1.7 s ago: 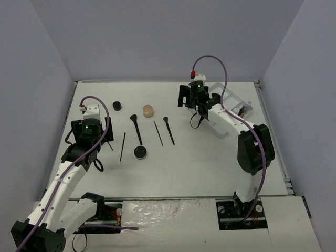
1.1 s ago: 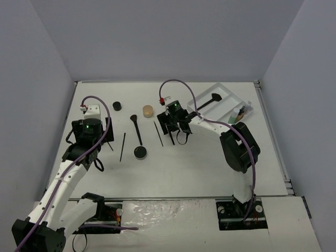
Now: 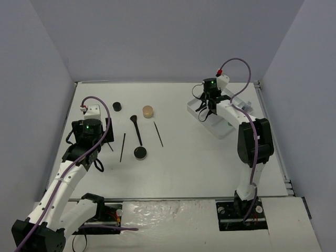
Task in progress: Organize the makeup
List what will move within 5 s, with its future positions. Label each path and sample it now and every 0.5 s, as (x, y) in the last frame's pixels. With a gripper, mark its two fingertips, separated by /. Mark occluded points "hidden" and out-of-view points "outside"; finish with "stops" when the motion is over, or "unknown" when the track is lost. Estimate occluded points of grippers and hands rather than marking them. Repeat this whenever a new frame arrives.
thin black makeup brush: (159, 134) (159, 134) (159, 134) (159, 134) (159, 133) (170, 125) (202, 97) (206, 101) stops
robot's left gripper: (86, 133)/(107, 131) (86, 133)/(107, 131) (86, 133)/(107, 131) (87, 133)/(107, 131) (87, 133)/(107, 131) (87, 133)/(107, 131) (87, 134)/(108, 132) (93, 135)/(113, 133) (117, 125)/(135, 123) (132, 126)/(144, 123) (137, 127)/(139, 127)
robot's right gripper: (204, 96)/(204, 97) (203, 93)/(208, 97) (187, 99)/(194, 101) (155, 129)/(162, 126) (155, 135)/(158, 133) (165, 129)/(165, 129) (204, 96)/(204, 96) (204, 91)/(207, 94) (201, 89)/(214, 97) (212, 95)/(230, 101) (211, 114)/(228, 118)

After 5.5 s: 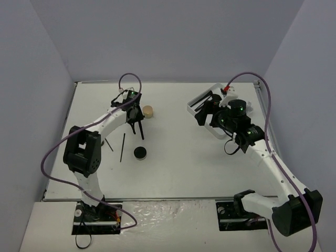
large black makeup brush: (140, 123) (157, 105) (163, 104) (168, 102) (200, 96) (208, 96) stops
robot's left gripper: (140, 119)/(141, 119) (159, 102)/(160, 102) (165, 99)/(165, 99) (160, 101)/(168, 99) (122, 108)/(140, 106) (101, 134)/(121, 131) (100, 137)/(120, 134) (107, 142)/(125, 140) (117, 142)/(128, 141) (123, 143)/(127, 143) (127, 142)/(127, 142)
robot's right gripper: (195, 116)/(211, 116) (163, 114)/(173, 112) (155, 113)/(160, 112) (159, 111)/(160, 111) (189, 103)/(190, 104) (203, 98)/(204, 99) (206, 94)/(208, 97) (203, 91)/(213, 101) (210, 93)/(227, 99) (208, 107)/(224, 111) (205, 110)/(221, 112)

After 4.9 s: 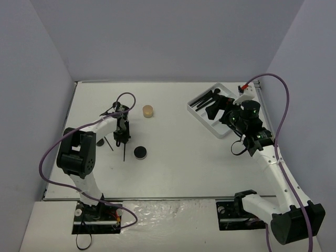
black makeup pencil: (125, 146) (134, 134) (156, 112) (161, 111) (164, 109) (193, 99) (204, 96) (201, 98) stops
robot's left gripper: (126, 142)/(126, 142) (134, 130)/(134, 130) (158, 105)/(158, 105) (162, 104)/(162, 104) (160, 108)/(165, 106) (124, 118)/(142, 114) (98, 142)/(117, 136) (99, 145)/(117, 139) (105, 145)/(116, 139) (99, 131)/(107, 126) (103, 134)/(108, 131)
robot's right gripper: (206, 109)/(222, 112) (181, 121)/(196, 118) (155, 129)/(164, 124) (157, 124)/(161, 123) (163, 121)/(163, 121) (188, 108)/(188, 108) (203, 99)/(204, 99) (198, 96)/(207, 103) (210, 84)/(224, 92) (209, 106)/(224, 112) (209, 110)/(224, 115)

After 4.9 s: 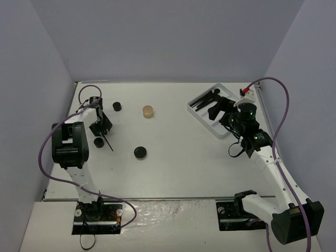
thin black makeup brush: (106, 139) (108, 136) (124, 131) (145, 119) (155, 113) (162, 111) (191, 101) (204, 98) stops
robot's left gripper: (103, 134)/(109, 131) (106, 131)/(106, 131) (123, 124)/(123, 124) (148, 103)/(148, 103) (156, 101)/(156, 101) (156, 102)/(158, 102) (125, 114)/(142, 112) (105, 138)/(125, 137) (116, 143)/(134, 144) (132, 149)/(149, 152) (137, 152)/(151, 155)
robot's right gripper: (209, 110)/(224, 115) (208, 111)/(223, 116) (184, 118)/(198, 116) (157, 124)/(166, 121) (150, 122)/(155, 119) (156, 118)/(156, 118) (187, 101)/(187, 101) (205, 99)/(205, 99) (200, 97)/(208, 104) (207, 87)/(222, 96) (207, 105)/(223, 111)

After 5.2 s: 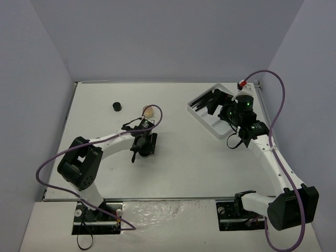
round black-lidded powder jar: (145, 152) (170, 141) (177, 137) (177, 137) (177, 137) (177, 136) (181, 129) (211, 95) (220, 99) (217, 108) (217, 112)
robot's left gripper: (142, 151)/(152, 153) (171, 139)/(180, 142) (171, 136)/(186, 141) (131, 120)/(148, 119) (95, 127)/(115, 125) (97, 136)/(116, 134) stops
robot's right gripper: (208, 106)/(223, 111) (210, 112)/(227, 116) (203, 121)/(221, 123) (178, 127)/(195, 123) (170, 141)/(186, 136) (171, 140)/(181, 136) (175, 130)/(185, 127) (210, 91)/(220, 93) (213, 100)/(223, 102) (212, 109)/(222, 112) (211, 109)/(222, 112)

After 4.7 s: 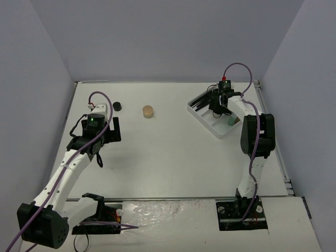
round beige jar: (148, 111) (148, 111) (148, 111) (148, 111) hidden hidden hidden (177, 146) hidden hidden hidden
robot's left gripper: (98, 135)/(117, 133) (98, 135)/(118, 134) (109, 135)/(127, 134) (133, 107)/(149, 109) (145, 111)/(158, 114) (155, 124)/(163, 126) (174, 146)/(182, 150) (166, 137)/(182, 143) (112, 127)/(131, 126) (98, 137)/(117, 135) (99, 136)/(118, 135)
robot's right gripper: (212, 109)/(221, 112) (211, 109)/(222, 112) (197, 101)/(213, 102) (202, 96)/(220, 97) (202, 112)/(220, 114) (202, 113)/(220, 114) (203, 119)/(221, 121) (203, 119)/(221, 119) (175, 141)/(191, 133) (170, 151)/(183, 143) (173, 147)/(181, 143)

